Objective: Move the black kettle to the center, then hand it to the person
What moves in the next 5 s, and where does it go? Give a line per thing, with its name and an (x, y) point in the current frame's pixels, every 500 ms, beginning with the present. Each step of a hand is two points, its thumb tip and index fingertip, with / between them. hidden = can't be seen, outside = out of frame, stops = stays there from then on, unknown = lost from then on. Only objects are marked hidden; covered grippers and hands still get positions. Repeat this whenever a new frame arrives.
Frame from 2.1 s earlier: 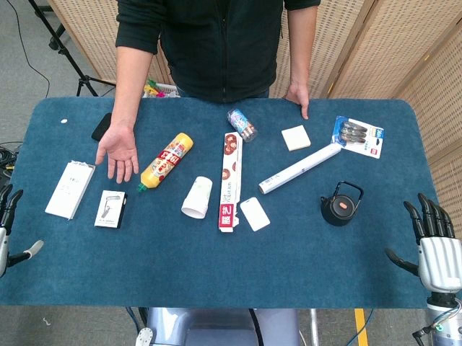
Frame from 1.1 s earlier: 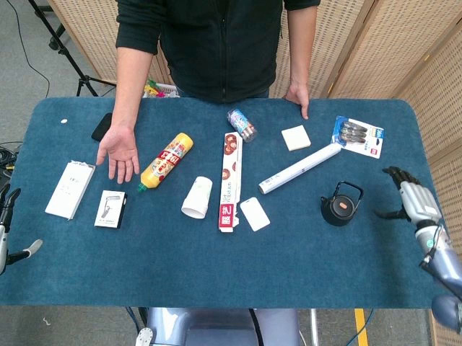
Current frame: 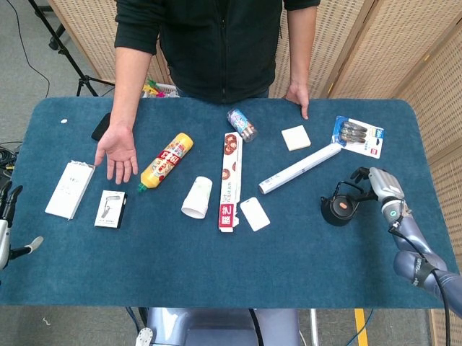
black kettle: (341, 205) (332, 202) (307, 194) (253, 206) (195, 227) (199, 239) (205, 247) (209, 250) stops
left robot hand: (42, 238)/(21, 187) (42, 237)/(21, 186) (41, 239)/(19, 187) (39, 240)/(16, 187) (37, 241)/(14, 187) (38, 241)/(16, 187) (39, 240)/(19, 187) (52, 239)/(38, 187) (86, 241)/(88, 192) (139, 261)/(162, 219) (174, 279)/(204, 246)
right robot hand: (351, 200)/(352, 178) (344, 194)/(344, 183) (320, 200)/(316, 181) (268, 205)/(262, 187) (208, 229)/(198, 208) (178, 243)/(187, 224) (198, 254)/(194, 224) (260, 250)/(242, 199) (344, 229)/(344, 178) (383, 248)/(400, 198) (382, 247)/(400, 196)

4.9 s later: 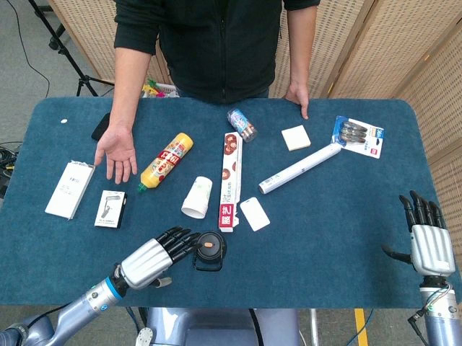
black kettle: (209, 250) (209, 250) (209, 250) (205, 247) (200, 249) (179, 230) (138, 194) (109, 170) (103, 164) stops
left robot hand: (170, 280)/(201, 245) (190, 277)/(217, 248) (206, 271)/(226, 251) (203, 260)/(214, 251) (192, 248)/(203, 241) (167, 219)/(176, 211) (122, 180)/(130, 169) (92, 156)/(100, 143) (87, 150)/(95, 132) (99, 155)/(98, 107) (81, 176)/(86, 123)
right robot hand: (383, 247)/(401, 196) (381, 248)/(398, 197) (379, 249)/(394, 198) (378, 250)/(393, 199) (377, 250)/(392, 199) (376, 250)/(391, 199) (374, 253)/(387, 201) (372, 254)/(383, 203) stops
human hand on the left: (96, 165)/(109, 179) (96, 166)/(108, 180) (97, 166)/(109, 180) (97, 166)/(110, 180) (97, 166)/(110, 180) (97, 166)/(110, 180) (97, 165)/(110, 180) (94, 159)/(106, 177) (92, 151)/(101, 175) stops

